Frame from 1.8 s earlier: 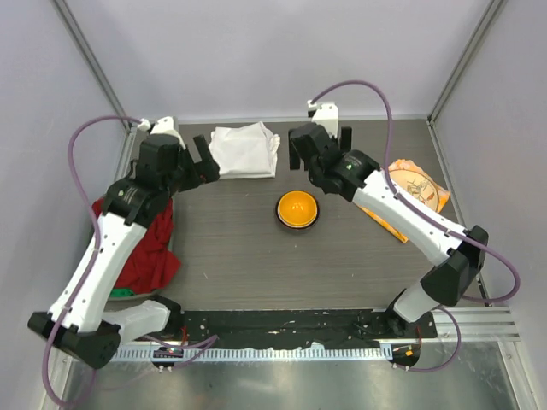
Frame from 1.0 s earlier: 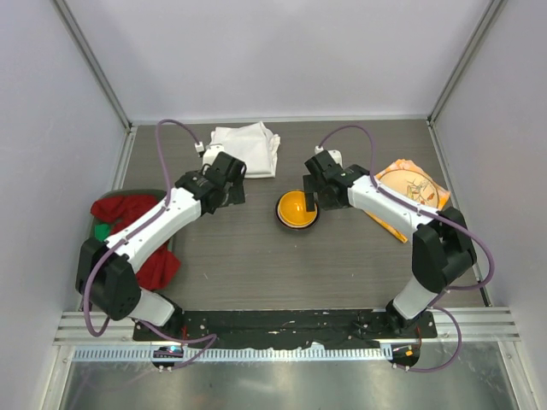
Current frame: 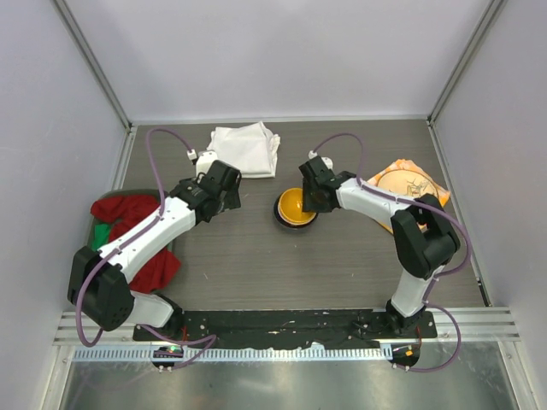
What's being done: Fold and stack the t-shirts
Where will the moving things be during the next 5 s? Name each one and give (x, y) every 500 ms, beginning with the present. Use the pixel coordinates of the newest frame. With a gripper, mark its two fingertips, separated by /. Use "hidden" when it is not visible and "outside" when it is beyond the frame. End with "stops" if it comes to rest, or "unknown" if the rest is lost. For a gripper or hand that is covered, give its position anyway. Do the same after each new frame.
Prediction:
orange bowl: (296, 206) (297, 183) (338, 140) (381, 130) (406, 126) (411, 126) stops
dark grey bowl: (296, 210) (296, 194) (334, 149) (378, 137) (404, 132) (409, 132) stops
beige patterned plate: (406, 195) (406, 195) (406, 195) (406, 195) (406, 195) (406, 195) (406, 195) (406, 195) (406, 195) (413, 193) (423, 192)
orange checkered cloth: (401, 199) (401, 199) (401, 199) (401, 199) (401, 199) (401, 199) (401, 199) (401, 199) (401, 199) (408, 198) (419, 196)
robot's left gripper: (198, 206)/(229, 200) (197, 207)/(228, 200) (194, 213)/(225, 206) (197, 215)/(227, 207) (200, 216)/(230, 209) (200, 216)/(230, 209) (199, 217)/(229, 210) (204, 211)/(234, 205) (208, 219)/(238, 211) (206, 219)/(236, 211) (204, 213)/(234, 207)
robot's right gripper: (307, 210)/(317, 210) (312, 191)/(320, 193) (350, 152)/(356, 156) (393, 139)/(398, 144) (421, 138)/(425, 143) (417, 138)/(428, 149) (421, 126)/(438, 142) (367, 160)/(392, 174) (350, 207)/(375, 220) (342, 200)/(365, 210) (369, 182)/(389, 197)

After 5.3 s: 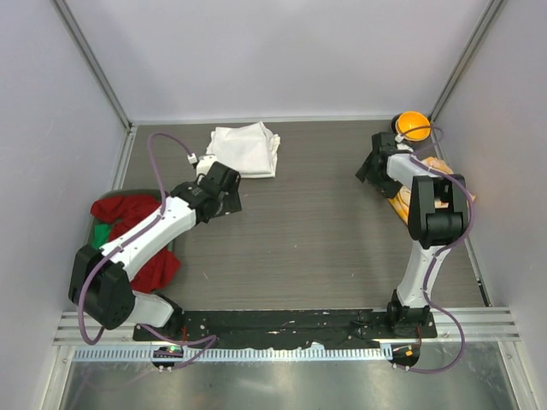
red t-shirt: (138, 241) (138, 241) (138, 241) (139, 241) (142, 231) (167, 187) (250, 218) (289, 232) stops
robot's left gripper: (201, 212)/(231, 205) (182, 189)/(212, 178) (135, 230)/(160, 211) (151, 237)/(165, 225) (148, 204)/(148, 203) (209, 149)/(210, 148) (278, 265)/(307, 267) (235, 198)/(267, 191) (242, 189)/(268, 185) (251, 179)/(271, 176) (259, 187)/(259, 187)
robot's right gripper: (363, 182)/(385, 195) (272, 149)/(302, 149) (236, 224)/(263, 210) (248, 241)/(273, 226) (252, 244)/(278, 230) (282, 211)/(314, 204) (331, 198)/(368, 200) (327, 207)/(361, 207) (308, 206)/(339, 204) (313, 205)/(344, 203) (317, 205)/(348, 204)

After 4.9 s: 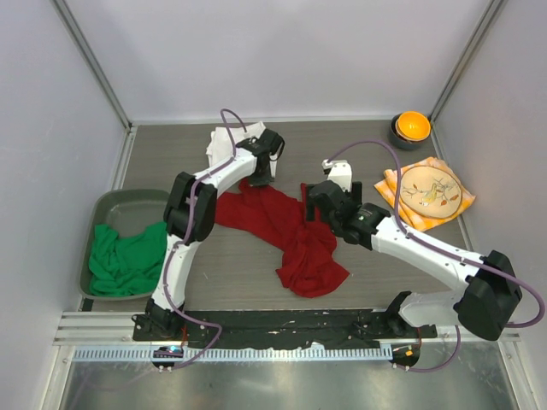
red t-shirt: (289, 232) (289, 233) (289, 235) (289, 235) (288, 229) (286, 195) (274, 184) (291, 228) (292, 238) stops
robot's left gripper: (259, 187)/(260, 187) (250, 184)/(250, 184) (242, 196)/(243, 196) (241, 197)/(242, 197) (237, 202)/(238, 202) (231, 182)/(231, 182) (166, 172)/(166, 172) (176, 183)/(176, 183) (211, 208)/(214, 206) (187, 226)/(204, 207) (206, 191)/(232, 176)
robot's right gripper: (314, 206)/(345, 205) (316, 205)/(342, 206) (308, 192)/(326, 193) (316, 185)/(330, 187) (317, 187)/(324, 187) (334, 166)/(334, 166) (375, 137)/(375, 137) (389, 135)/(389, 134) (361, 132)/(373, 134) (302, 155)/(334, 155) (249, 225)/(271, 217)

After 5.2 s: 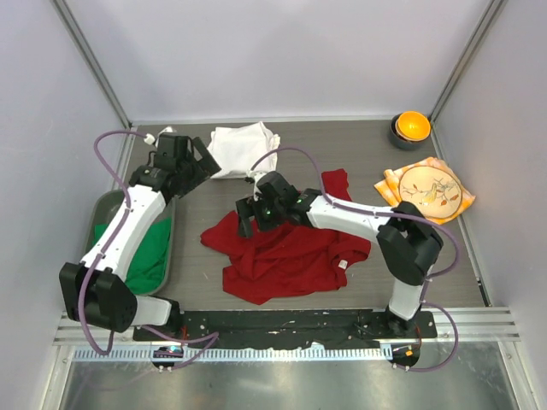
red t-shirt: (292, 242) (292, 242) (292, 242) (292, 242) (291, 244) (286, 249) (286, 249) (286, 249) (286, 249) (285, 248) (280, 244)
robot's left gripper: (194, 185)/(218, 168) (183, 191)/(205, 172) (178, 193)/(199, 173) (178, 194)/(198, 175) (176, 192)/(197, 173) (186, 194)/(206, 176) (240, 208)/(259, 200) (250, 206)/(263, 202) (252, 206)/(252, 206) (241, 206)/(241, 206) (217, 202)/(217, 202)
robot's right gripper: (239, 233)/(260, 225) (227, 230)/(246, 220) (220, 227)/(237, 218) (232, 221)/(232, 221) (207, 260)/(207, 260) (225, 300)/(241, 269) (277, 215)/(308, 202) (285, 216)/(316, 205) (293, 213)/(323, 204) (339, 190)/(365, 196) (322, 163)/(346, 170)

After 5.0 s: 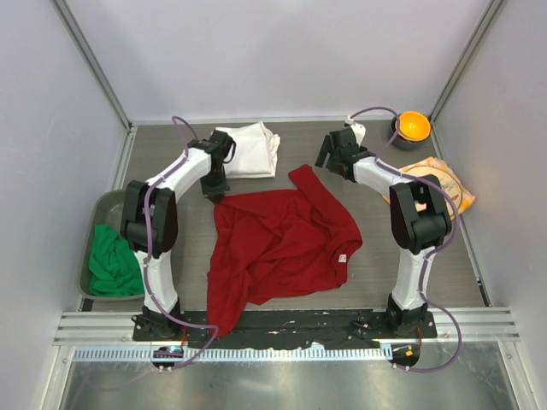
red t-shirt: (279, 244) (279, 244) (279, 244) (279, 239) (271, 232) (274, 232) (294, 246) (293, 258) (280, 255) (277, 243) (278, 235)
robot's left gripper: (217, 202)/(217, 202) (219, 204)/(219, 204) (219, 205)/(219, 205) (216, 197)/(216, 197) (197, 176)/(197, 176) (155, 163)/(155, 163) (120, 174)/(120, 174) (195, 145)/(195, 145) (203, 182)/(204, 182) (203, 157)/(204, 157) (160, 155)/(181, 136)
robot's right gripper: (322, 163)/(345, 170) (305, 164)/(320, 168) (308, 168)/(310, 168) (324, 158)/(324, 158) (350, 131)/(350, 131) (412, 135)/(412, 135) (500, 129)/(500, 129) (405, 104)/(405, 104) (355, 149)/(355, 150) (344, 125)/(344, 125) (337, 109)/(363, 117)

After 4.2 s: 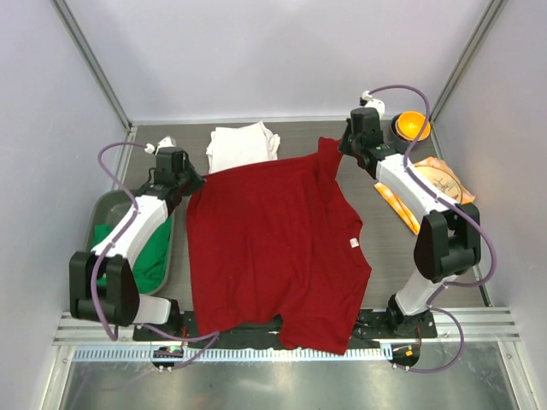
red t-shirt: (276, 248) (277, 239) (278, 231) (279, 222) (279, 222) (281, 222) stops
robot's left gripper: (201, 179)/(202, 179) (181, 138)/(204, 122) (155, 158)/(175, 136) (208, 206)/(236, 193) (226, 190)/(251, 179) (221, 194)/(244, 181) (215, 199)/(237, 184) (202, 205)/(222, 187) (210, 181)/(234, 164) (213, 246)/(240, 234) (218, 247)/(244, 236)
robot's right gripper: (346, 142)/(346, 142) (333, 101)/(353, 107) (343, 110)/(371, 119) (333, 185)/(362, 189) (323, 166)/(349, 172) (310, 167)/(333, 175) (320, 171)/(343, 180) (337, 175)/(362, 183) (316, 157)/(345, 162) (329, 229)/(359, 233) (329, 238)/(357, 244)

